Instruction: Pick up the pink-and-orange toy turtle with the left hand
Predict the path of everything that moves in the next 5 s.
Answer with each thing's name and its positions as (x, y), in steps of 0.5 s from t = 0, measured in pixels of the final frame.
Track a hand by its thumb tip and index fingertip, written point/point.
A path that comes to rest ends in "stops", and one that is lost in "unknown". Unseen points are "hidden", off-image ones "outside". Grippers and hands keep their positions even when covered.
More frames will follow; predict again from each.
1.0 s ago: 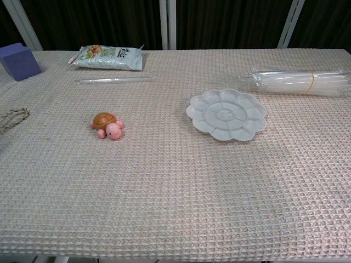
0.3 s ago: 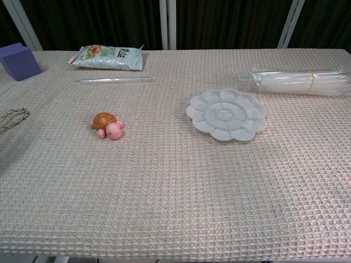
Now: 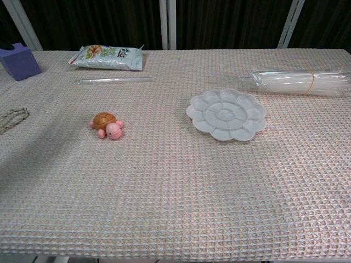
pink-and-orange toy turtle: (107, 125) (107, 125) (107, 125) (99, 129) (95, 130) (103, 127) (94, 129) (91, 132) (91, 130) (85, 130) (83, 132)
left robot hand: (0, 90)/(14, 48) (92, 128)/(123, 90) (97, 135)/(120, 112) (101, 134)/(102, 123) (98, 134)/(99, 123) (97, 136)/(116, 116) (97, 134)/(98, 122) (90, 136)/(97, 123) (88, 136)/(98, 120) (83, 138)/(93, 116) (77, 142)/(104, 107)

